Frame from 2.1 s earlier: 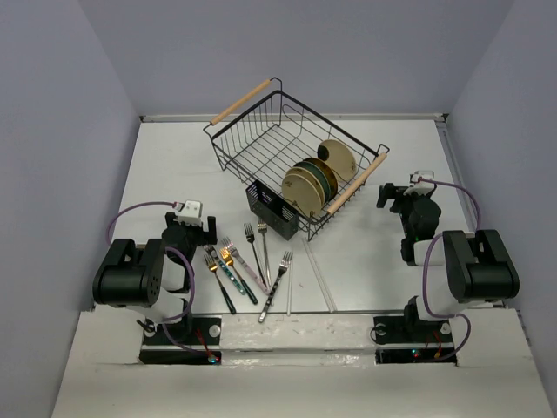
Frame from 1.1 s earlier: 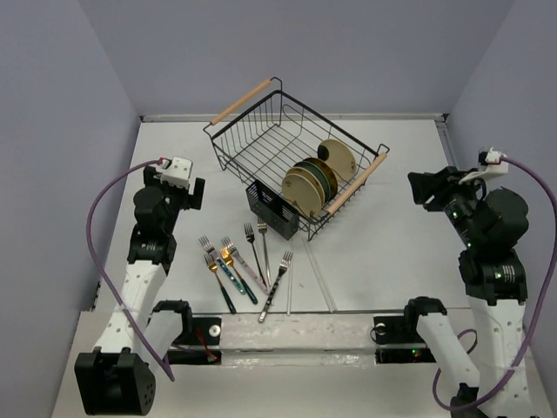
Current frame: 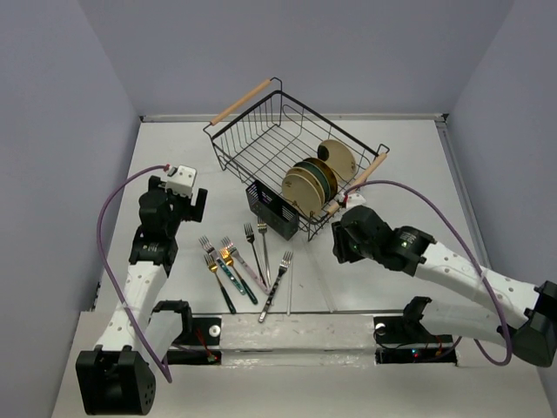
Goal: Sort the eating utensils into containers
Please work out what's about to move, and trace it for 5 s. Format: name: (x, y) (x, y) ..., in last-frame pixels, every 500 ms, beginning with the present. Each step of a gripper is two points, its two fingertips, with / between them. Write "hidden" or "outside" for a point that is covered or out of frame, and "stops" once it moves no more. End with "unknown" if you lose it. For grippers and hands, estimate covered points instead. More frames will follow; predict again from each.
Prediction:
white chopstick: (320, 275) (320, 275) (320, 275) (320, 275) (320, 275) (320, 275) (319, 274) (319, 274) (320, 274) (315, 272) (299, 257)
robot's right gripper: (333, 251)/(343, 248) (320, 276)/(329, 271) (317, 276)/(324, 273) (316, 270)/(321, 268) (318, 274)/(323, 272) (320, 272)/(324, 271) (321, 273)/(325, 272) (317, 272)/(320, 271) (320, 272)/(320, 272) (322, 274)/(322, 274) (298, 268)/(298, 268)

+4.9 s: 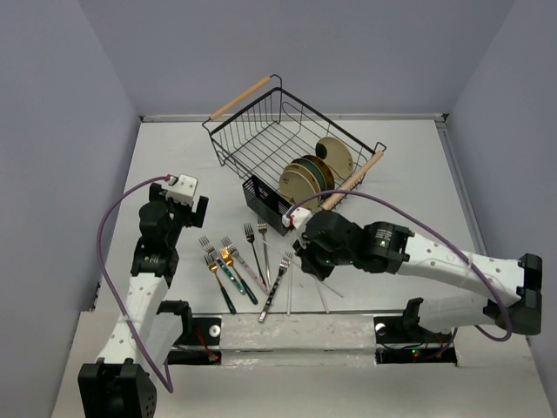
white chopstick: (303, 269) (279, 184) (280, 171) (279, 183) (272, 199) (265, 203) stops
white chopstick: (315, 277) (315, 277) (315, 277) (315, 277) (315, 277) (315, 277) (315, 277) (315, 277) (312, 277) (314, 278) (303, 277)
robot's right gripper: (302, 270)/(302, 270) (279, 178)/(279, 178) (280, 155)/(280, 155) (277, 180)/(277, 180) (266, 195)/(275, 190) (265, 188)/(279, 179) (291, 263)/(303, 256) (310, 282)/(324, 275) (308, 274)/(311, 272) stops

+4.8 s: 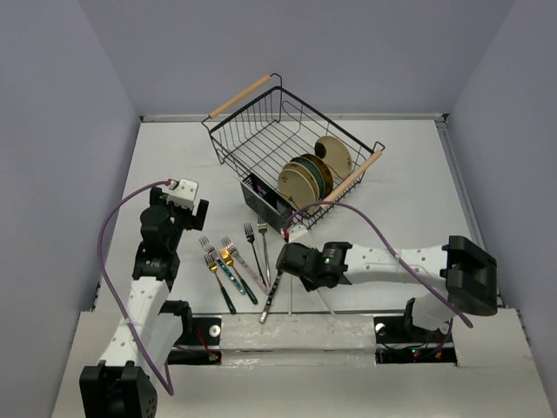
white chopstick: (312, 281) (290, 271) (280, 190) (277, 172) (272, 181) (265, 196) (264, 201) stops
robot's right gripper: (311, 277)/(311, 277) (288, 267)/(288, 267) (267, 177)/(267, 177) (276, 159)/(276, 159) (266, 174)/(266, 174) (262, 193)/(267, 190) (266, 194)/(279, 185) (264, 253)/(281, 244) (282, 287)/(293, 281) (289, 283)/(299, 278) (293, 281)/(293, 281)

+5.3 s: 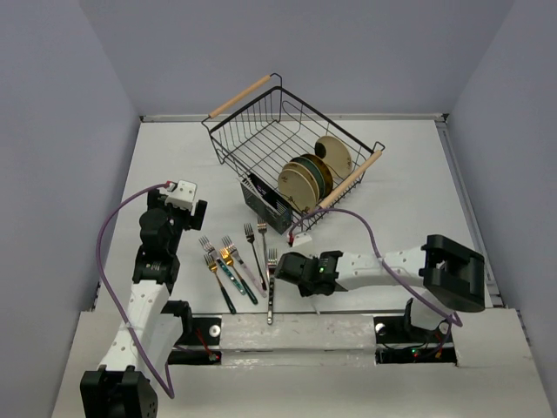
white chopstick: (264, 201) (264, 201) (264, 201) (264, 201) (264, 201) (264, 201) (264, 201) (264, 201) (269, 200) (278, 199) (284, 200)
white chopstick: (264, 201) (264, 201) (264, 201) (264, 201) (264, 201) (264, 201) (264, 201) (264, 201) (269, 200) (278, 199) (284, 200)
white chopstick: (301, 280) (292, 280) (265, 238) (272, 183) (268, 190) (267, 199) (267, 199) (267, 199) (272, 199) (278, 199) (284, 200)
robot's left gripper: (166, 194)/(197, 202) (166, 194)/(197, 202) (166, 194)/(197, 202) (166, 195)/(197, 203) (167, 195)/(198, 203) (167, 195)/(198, 204) (173, 169)/(203, 180) (204, 166)/(230, 179) (224, 158)/(249, 174) (245, 148)/(270, 168) (265, 155)/(287, 177)
robot's right gripper: (306, 285)/(306, 285) (298, 281)/(298, 281) (270, 244)/(270, 244) (273, 175)/(273, 175) (265, 186)/(265, 186) (268, 200)/(273, 196) (267, 202)/(278, 195) (278, 188)/(290, 181) (290, 194)/(303, 187) (296, 195)/(309, 188) (302, 193)/(316, 186)

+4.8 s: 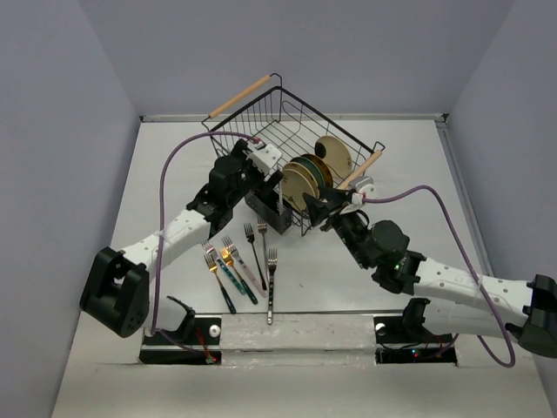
fork with black patterned handle: (272, 286) (272, 286) (272, 286) (272, 286) (272, 286) (272, 286) (271, 287) (267, 291) (276, 289) (270, 269) (249, 186)
plain silver fork: (265, 251) (265, 251) (265, 251) (265, 251) (265, 251) (265, 251) (263, 252) (248, 257) stops
slim dark fork: (256, 255) (256, 255) (256, 255) (256, 255) (256, 255) (256, 255) (253, 256) (240, 261) (236, 263) stops
robot's left gripper: (253, 152)/(276, 172) (274, 156)/(296, 180) (262, 152)/(286, 173) (192, 144)/(226, 154) (145, 198)/(177, 199) (148, 204)/(180, 206) (146, 205)/(178, 205) (142, 207)/(175, 206) (143, 207)/(176, 206) stops
robot's right gripper: (302, 193)/(315, 186) (323, 186)/(336, 180) (330, 187)/(344, 182) (313, 184)/(329, 178) (259, 242)/(266, 236) (266, 273)/(277, 269) (267, 280)/(277, 278) (262, 288)/(267, 286) (273, 287)/(276, 286) (270, 271)/(273, 270) (229, 176)/(232, 174)

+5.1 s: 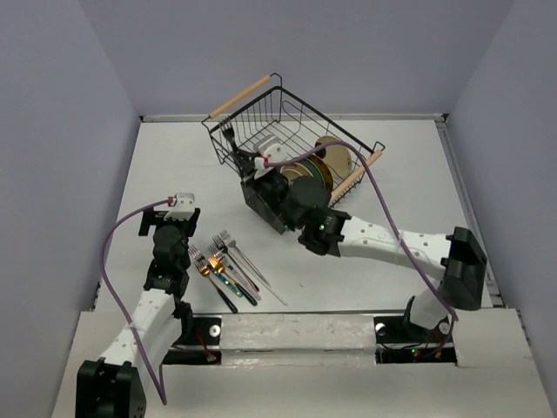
fork with black patterned handle: (245, 166) (251, 151) (245, 170) (250, 182) stops
plain silver fork: (245, 258) (245, 258) (245, 258) (245, 258) (245, 258) (245, 258) (245, 258) (245, 257) (245, 256) (247, 255) (255, 252)
robot's right gripper: (232, 152)/(236, 150) (242, 137)/(245, 136) (239, 161)/(242, 160) (242, 175)/(252, 169) (233, 171)/(248, 160) (250, 260)/(259, 251) (260, 291)/(268, 284) (263, 292)/(269, 288) (256, 273)/(257, 272) (258, 270)/(258, 270) (266, 265)/(266, 265)

